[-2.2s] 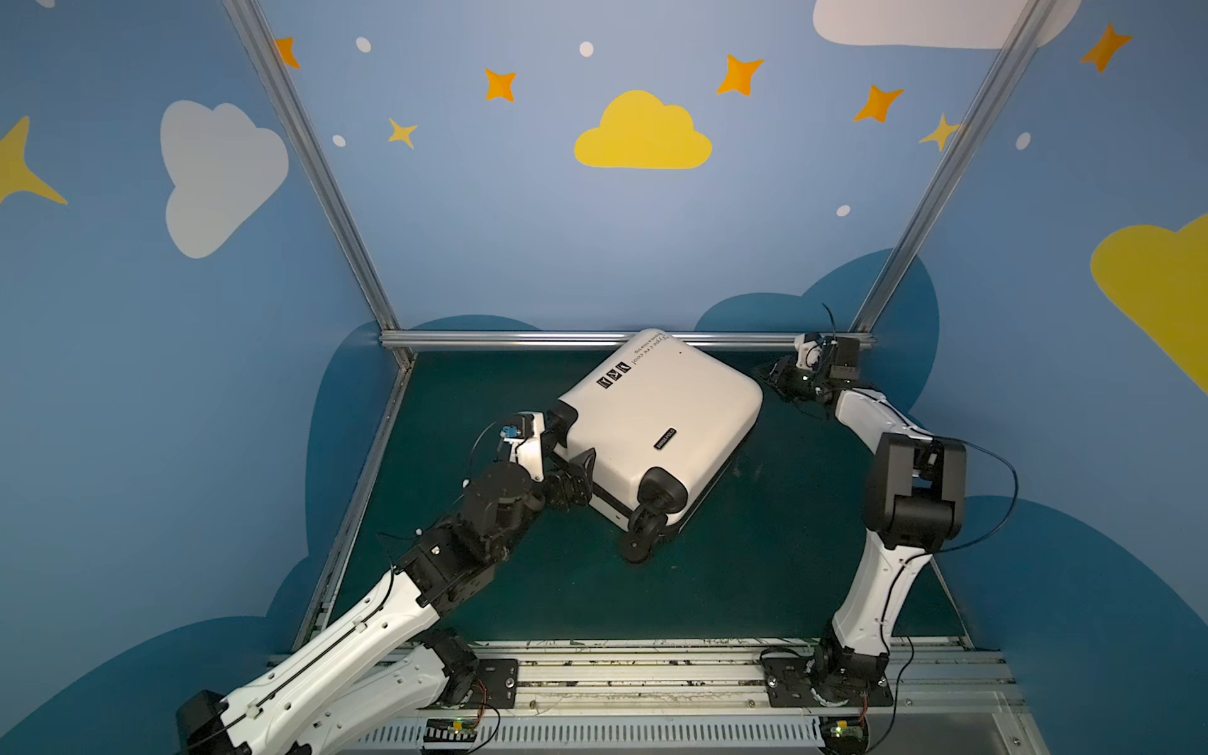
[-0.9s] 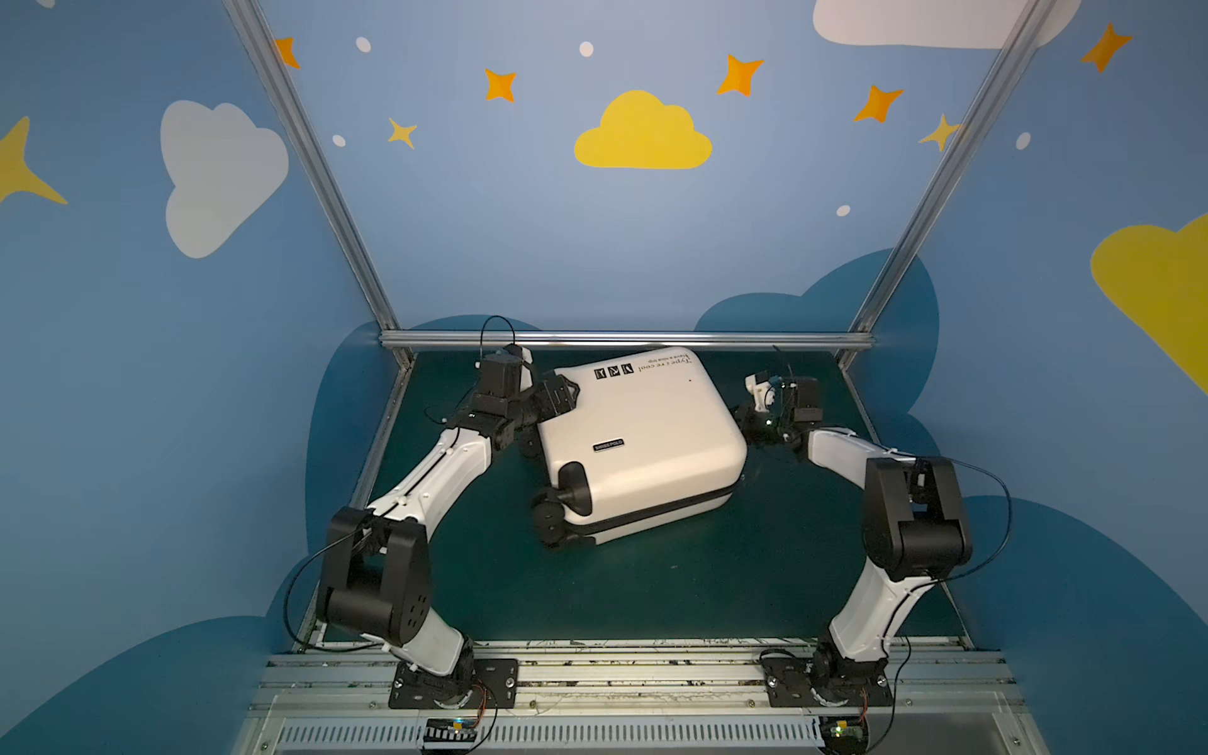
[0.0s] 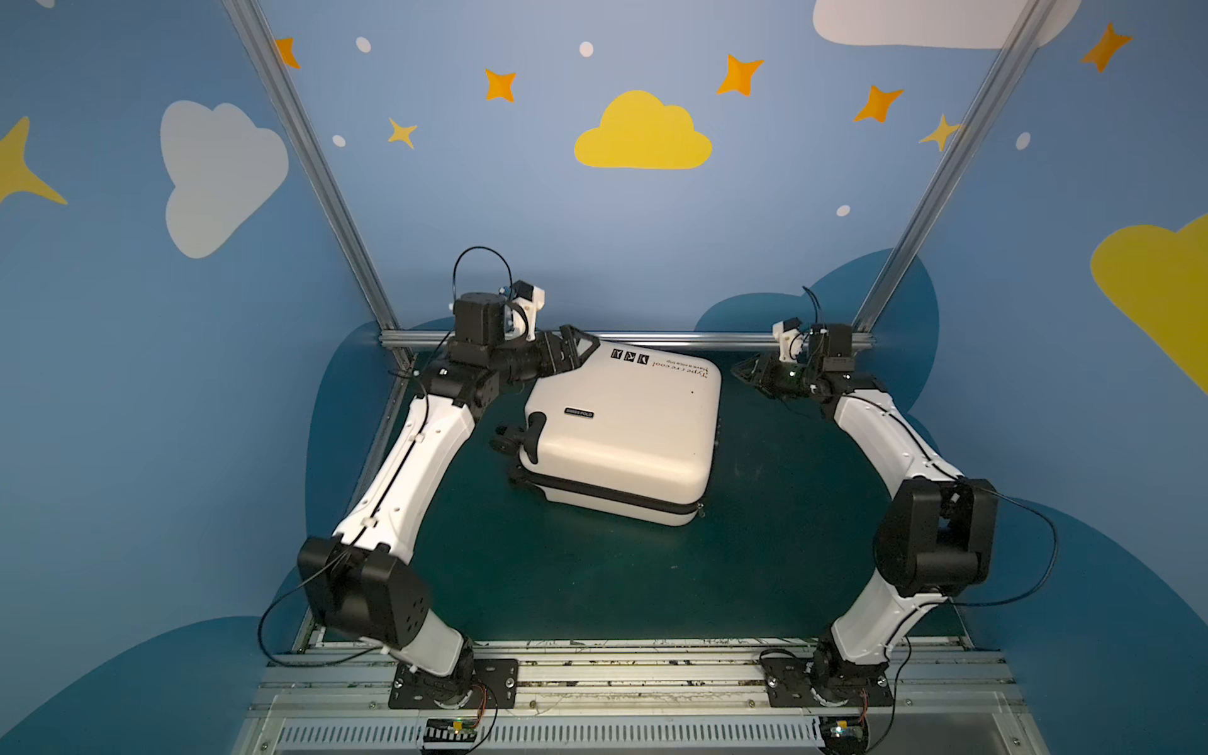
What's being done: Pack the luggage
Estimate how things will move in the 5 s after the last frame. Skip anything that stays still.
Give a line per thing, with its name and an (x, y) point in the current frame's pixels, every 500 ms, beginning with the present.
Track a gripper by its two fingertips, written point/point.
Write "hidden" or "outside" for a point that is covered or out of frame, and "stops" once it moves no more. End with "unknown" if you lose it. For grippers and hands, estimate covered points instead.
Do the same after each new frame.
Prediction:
left gripper: (600, 340)/(587, 359) (597, 439)/(585, 456) (601, 463)/(592, 479) (598, 448)/(588, 465) (585, 420)/(576, 439) (581, 397)/(572, 419) (583, 392)/(571, 417) (571, 417)/(559, 447) (562, 432)/(552, 464) stops
right gripper: (732, 368)/(736, 376) (723, 338)/(727, 345) (715, 357)/(718, 365) (722, 387)/(723, 394) (715, 417)/(716, 425) (707, 445)/(709, 453) (707, 468)/(709, 475) (706, 493)/(708, 499) (705, 505)/(707, 511) (700, 494)/(702, 500) (698, 490)/(698, 496)

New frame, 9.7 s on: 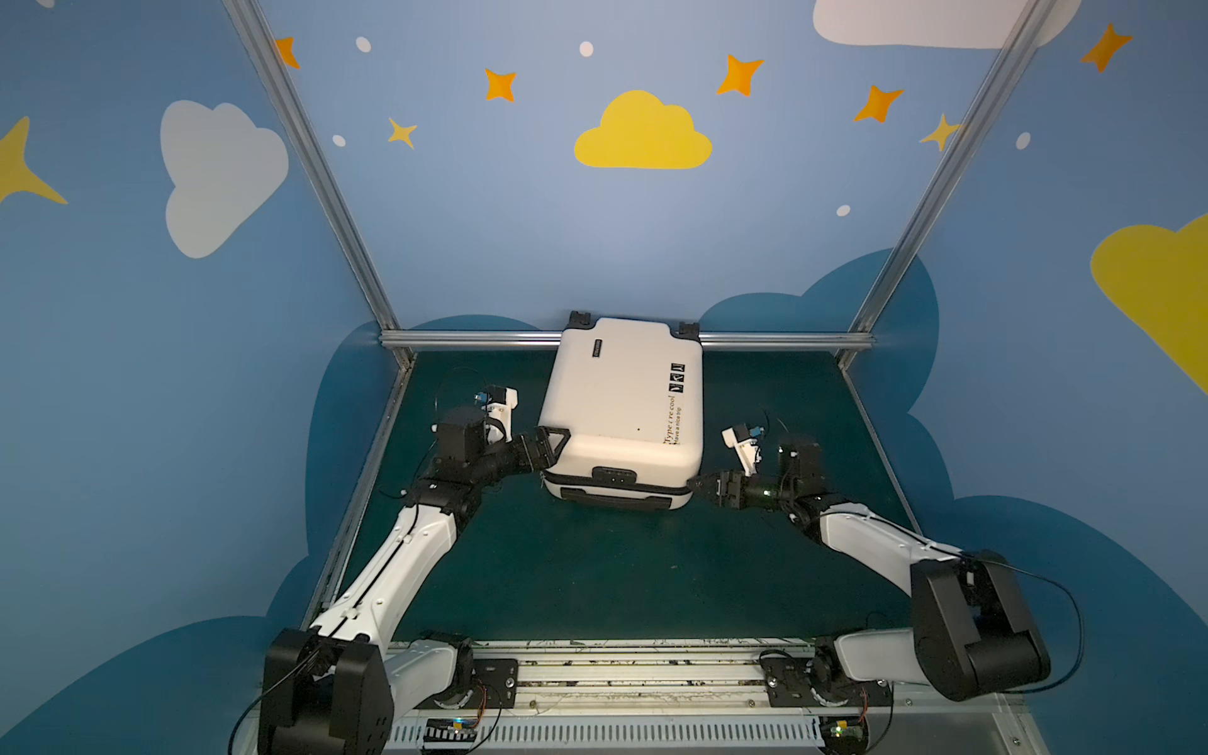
left gripper: (570, 430)/(557, 461) (570, 430)/(557, 461) (570, 430)/(557, 461) (566, 433)/(556, 463) (541, 478)/(540, 498) (539, 494)/(542, 506) stops

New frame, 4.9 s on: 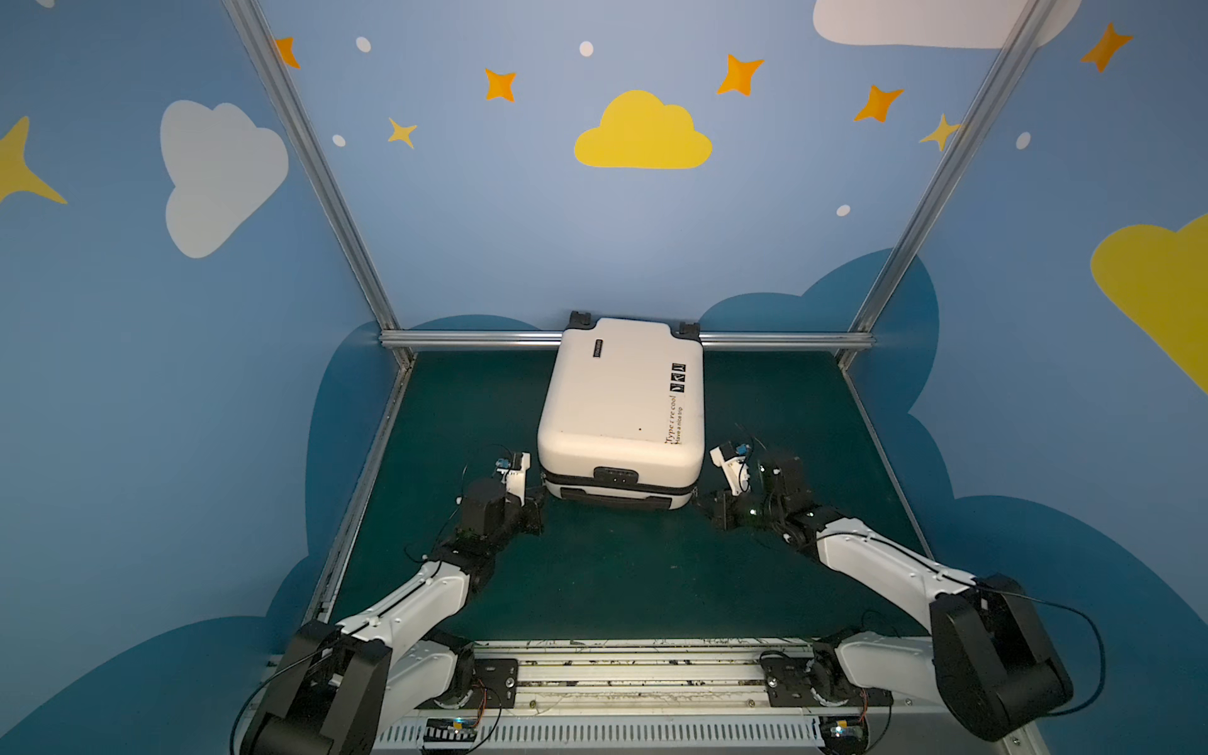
left gripper: (544, 491)/(546, 498) (540, 493)/(542, 500) (548, 497)/(550, 504) (551, 496)/(553, 503) (552, 495)/(554, 502) (567, 498)/(569, 506) (592, 504)/(594, 511) (618, 510)/(621, 516) (628, 501)/(628, 516) (577, 435)/(574, 462) (564, 406)/(557, 435)
right gripper: (697, 498)/(698, 504) (681, 513)/(683, 519) (690, 522)/(692, 528) (679, 529)/(681, 534) (663, 525)/(665, 531) (684, 513)/(685, 519) (690, 507)/(692, 513) (675, 506)/(677, 512) stops

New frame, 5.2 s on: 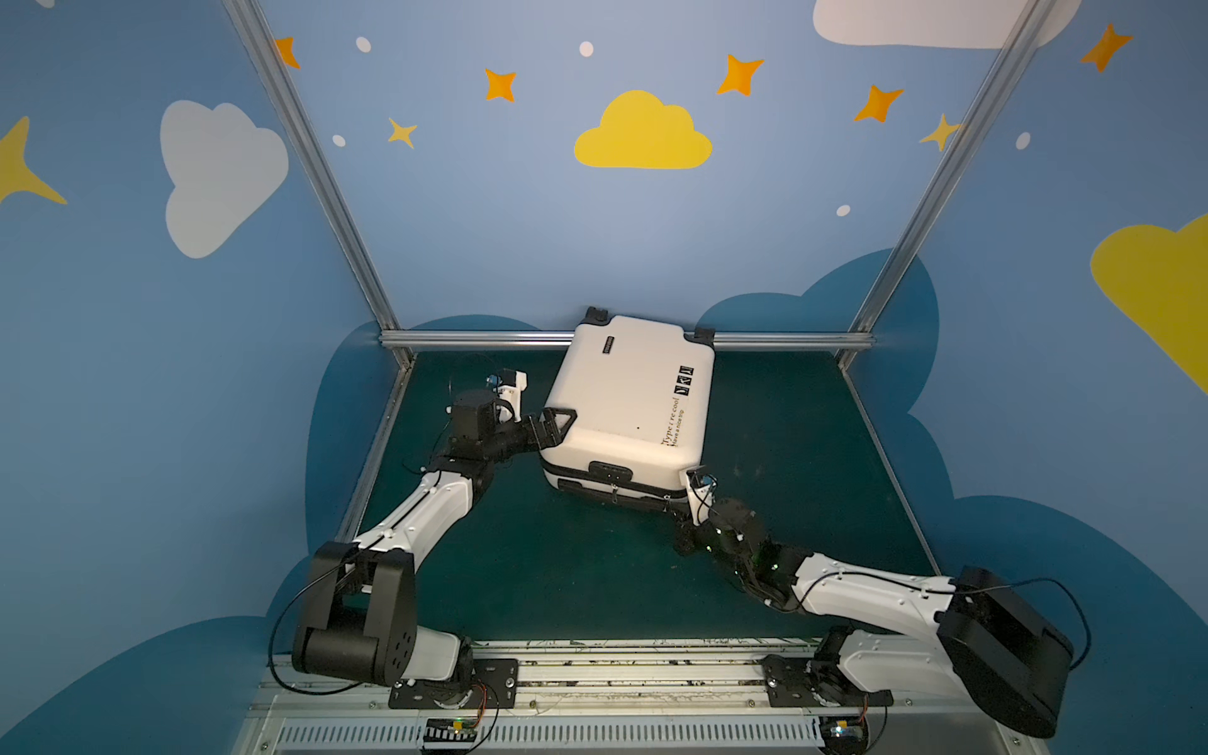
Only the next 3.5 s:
left gripper: (576, 411)/(564, 440) (589, 413)/(576, 442) (593, 415)/(579, 444) (579, 413)/(569, 442) (520, 408)/(525, 440) (502, 435)/(509, 465) (499, 451)/(506, 478) (497, 467)/(503, 490)
right gripper: (670, 512)/(672, 517) (651, 515)/(653, 521) (632, 513)/(634, 519) (639, 498)/(649, 518) (738, 442)/(738, 475) (806, 441)/(793, 467) (806, 455)/(795, 479) (806, 469)/(796, 492)

